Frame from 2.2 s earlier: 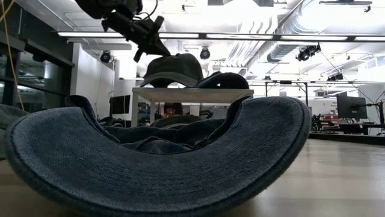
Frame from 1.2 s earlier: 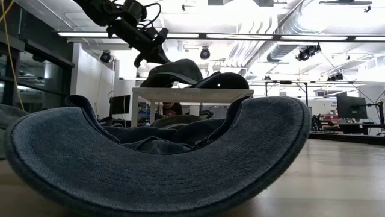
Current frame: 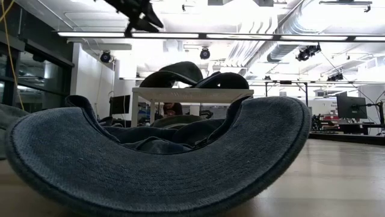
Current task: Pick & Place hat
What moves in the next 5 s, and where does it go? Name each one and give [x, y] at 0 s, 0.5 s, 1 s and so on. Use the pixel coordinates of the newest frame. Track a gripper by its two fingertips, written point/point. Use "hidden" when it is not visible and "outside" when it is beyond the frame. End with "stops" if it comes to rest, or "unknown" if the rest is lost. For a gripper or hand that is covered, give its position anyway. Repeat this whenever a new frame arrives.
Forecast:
blue denim baseball cap: [158, 154] [158, 154] [158, 154] [158, 154] [158, 154] [158, 154] [158, 154] [158, 154] [159, 154] [155, 152] [150, 128]
robot's left gripper: [158, 31]/[162, 26] [142, 15]/[146, 9] [139, 12]/[143, 6] [142, 10]/[146, 5] [147, 17]/[151, 12] [148, 16]/[152, 11] stops
robot's right gripper: outside outside/[227, 4] [232, 18]/[243, 39] [254, 55]/[267, 77] [262, 59]/[258, 71] [264, 85]/[249, 85] [259, 98]/[244, 96] [255, 104]/[239, 100] [255, 115]/[239, 113] [243, 106]/[242, 106] [210, 60]/[210, 60]

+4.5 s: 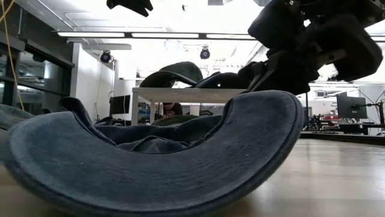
blue denim baseball cap: [155, 152] [150, 128] [155, 59] [145, 29] [141, 20] [139, 13] [136, 6] [135, 4] [134, 4] [137, 5] [147, 16]
robot's left gripper: [149, 16]/[153, 11] [150, 15]/[154, 9] [153, 11]/[157, 4] outside outside outside outside outside outside outside outside
robot's right gripper: [243, 106]/[242, 106] [210, 60]/[210, 60] outside outside outside outside outside outside outside outside outside

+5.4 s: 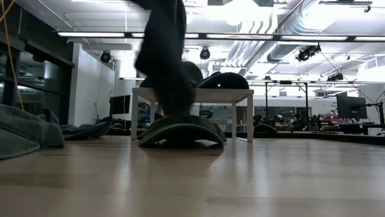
blue denim baseball cap: [164, 48] [180, 30] [152, 33] [170, 33] [162, 27] [169, 30] [185, 21] [197, 14] [205, 18] [208, 29] [214, 40]
robot's right gripper: outside outside outside outside outside outside outside outside outside [213, 10]/[213, 10] [219, 24]/[219, 24]

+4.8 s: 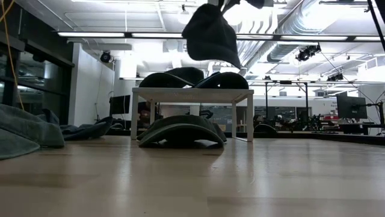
blue denim baseball cap: [212, 36] [217, 46] [214, 48] [211, 51] [211, 52] [209, 58] [208, 63] stops
robot's right gripper: [217, 21]/[217, 21] [220, 30]/[220, 30] [216, 37]/[216, 37] [211, 33]/[211, 33] [212, 36]/[212, 36] [211, 46]/[211, 46] [210, 56]/[210, 56] [209, 57]/[211, 58] [205, 43]/[216, 48] [192, 7]/[202, 17] outside

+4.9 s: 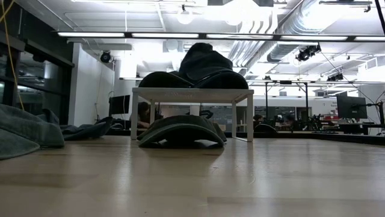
faded green baseball cap: [18, 132] [18, 132] [18, 132] [18, 132] [18, 132] [18, 132] [18, 133] [17, 133] [16, 134] [18, 129] [21, 123]
robot's left gripper: outside [105, 7]/outside [72, 17]/[80, 6] [30, 19]/[44, 14] outside/[8, 75] outside/[9, 116] outside/[9, 134] outside outside outside [12, 113]/[18, 111]

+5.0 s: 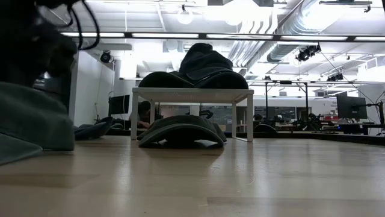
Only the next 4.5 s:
faded green baseball cap: [21, 123] [38, 102] [67, 81] [90, 52] [103, 22] [126, 12] [150, 20] [155, 27] [158, 35] [161, 43]
robot's left gripper: [12, 113]/[18, 111] [56, 55]/[60, 53] [83, 22]/[87, 18] outside outside outside outside outside [152, 10]/[153, 7] [159, 14]/[159, 12]
robot's right gripper: outside outside outside outside outside outside outside outside outside outside/[208, 0]

